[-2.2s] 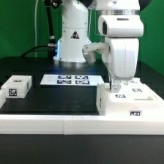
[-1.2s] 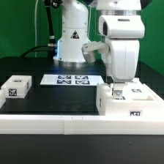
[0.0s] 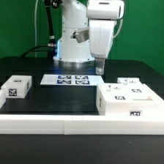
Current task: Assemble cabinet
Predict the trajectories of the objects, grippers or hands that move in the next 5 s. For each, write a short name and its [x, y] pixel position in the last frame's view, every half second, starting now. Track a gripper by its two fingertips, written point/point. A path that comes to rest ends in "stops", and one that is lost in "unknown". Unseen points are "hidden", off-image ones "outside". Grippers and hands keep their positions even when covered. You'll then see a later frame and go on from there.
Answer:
gripper: [100, 73]/[103, 66] [92, 74]/[104, 70] [93, 78]/[108, 73] [97, 79]/[119, 76] [95, 83]/[117, 79] [103, 87]/[128, 83] [103, 87]/[128, 84] [107, 90]/[133, 88] [107, 90]/[133, 88] [109, 89]/[136, 87] [102, 90]/[130, 88]

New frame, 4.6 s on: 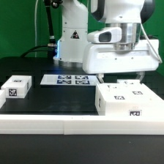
white cabinet door with handle: [135, 89] [135, 89] [136, 89] [139, 92] stops
gripper: [107, 90]/[134, 87] [99, 87]/[128, 85] [99, 86]/[127, 84] [98, 93]/[127, 90] [98, 96]/[126, 93] [102, 94]/[130, 92] [100, 94]/[129, 93] [105, 94]/[135, 94] [102, 97]/[131, 96] [103, 98]/[133, 98] [106, 99]/[126, 99]

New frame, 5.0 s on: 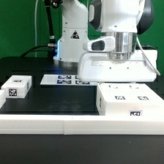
white cabinet body: [129, 100] [128, 100] [127, 98] [127, 93] [127, 89] [127, 87] [128, 86] [129, 85] [129, 84] [129, 85] [131, 88]
white cabinet door with handle: [117, 92] [116, 92] [115, 89] [115, 84] [115, 80] [115, 80] [116, 79] [117, 80] [118, 81] [119, 84] [120, 91]
white cabinet door with handle: [140, 93] [138, 92] [137, 90] [137, 85] [138, 81] [139, 81] [140, 81] [141, 81] [142, 82] [143, 84] [145, 92]
gripper: [106, 99]/[126, 99] [114, 99]/[121, 99] [114, 98]/[121, 98] [116, 84]/[123, 84] [121, 76]/[127, 75] [121, 69]/[127, 69] [124, 66]/[128, 66] [122, 59]/[125, 58] [122, 56]/[124, 56] [120, 49]/[120, 49] [121, 47]/[121, 47]

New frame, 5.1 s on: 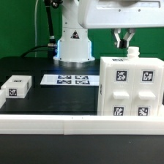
gripper: [121, 47]/[121, 47] [116, 48]/[126, 47] [105, 48]/[136, 47] [87, 59]/[118, 59] [86, 61]/[116, 60] [61, 64]/[91, 63] [19, 69]/[49, 67] [1, 72]/[32, 71] outside/[29, 80] [2, 86]/[30, 86] [6, 86]/[26, 86]

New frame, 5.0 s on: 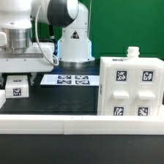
white rectangular cabinet top: [17, 86] [27, 72] [65, 45] [60, 49] [80, 40] [99, 34] [109, 34] [122, 36] [135, 41] [140, 46] [139, 48]
gripper: [6, 86]/[26, 86] [16, 71]/[37, 70] [50, 45]/[73, 45] [47, 48]/[70, 47] [65, 40]/[89, 39] [84, 34]/[110, 33] [90, 33]/[116, 33] [107, 35]/[135, 35] [119, 40]/[146, 39] [122, 46]/[149, 46] [122, 46]/[149, 46]

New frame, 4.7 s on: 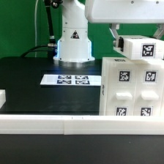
white rectangular cabinet top: [140, 47] [139, 48] [138, 48] [138, 48] [139, 47] [139, 47] [136, 48] [133, 48] stops
gripper: [122, 46]/[149, 46] [122, 46]/[149, 46] [122, 46]/[151, 47] [125, 46]/[153, 49] [134, 45]/[150, 50] [141, 45]/[143, 50] [145, 40]/[149, 46] [146, 37]/[153, 41] [136, 31]/outside [130, 33]/outside [129, 36]/outside

